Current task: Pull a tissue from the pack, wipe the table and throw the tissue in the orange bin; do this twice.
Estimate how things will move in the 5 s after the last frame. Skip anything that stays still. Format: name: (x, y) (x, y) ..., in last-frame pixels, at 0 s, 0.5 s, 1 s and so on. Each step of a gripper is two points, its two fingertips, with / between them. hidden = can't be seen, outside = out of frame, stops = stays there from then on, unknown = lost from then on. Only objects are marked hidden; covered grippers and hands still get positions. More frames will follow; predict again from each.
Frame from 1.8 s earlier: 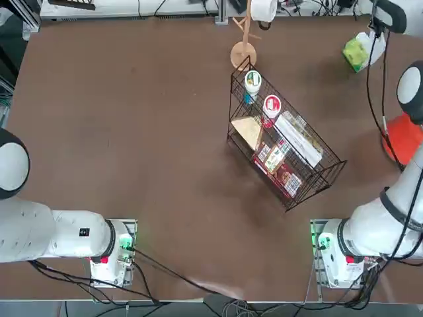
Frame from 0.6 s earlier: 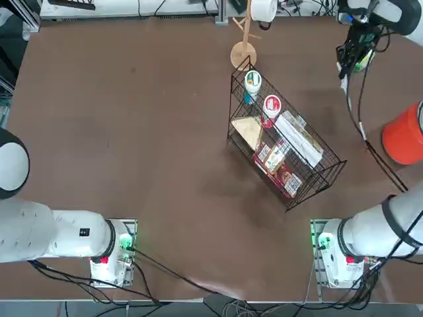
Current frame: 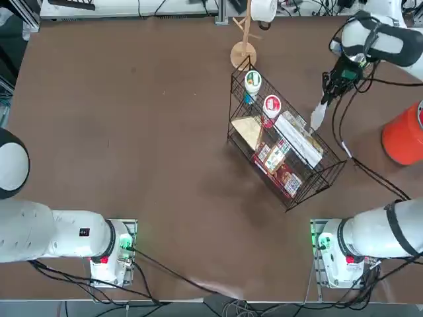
white tissue: (318, 116) (311, 123) (310, 128) (309, 133) (309, 134) (308, 136) (308, 137) (307, 137) (301, 131) (304, 132) (307, 133)
right gripper: (323, 102)/(326, 104) (313, 110)/(317, 112) (311, 118)/(314, 120) (308, 124)/(312, 126) (308, 127)/(311, 129) (307, 131)/(310, 132) (306, 132)/(310, 134) (306, 131)/(309, 133) (299, 125)/(302, 127) (302, 126)/(305, 128) (305, 127)/(308, 129)

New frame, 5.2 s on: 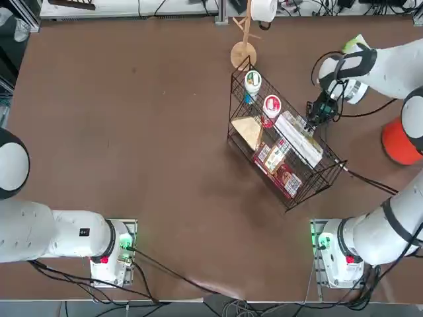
white tissue: (308, 133) (323, 122) (338, 110) (377, 98) (408, 98) (421, 103) hidden hidden hidden hidden hidden
right gripper: (306, 127)/(309, 129) (326, 111)/(329, 113) (346, 95)/(349, 96) (386, 82)/(389, 83) (405, 76)/(408, 77) outside outside outside outside outside outside

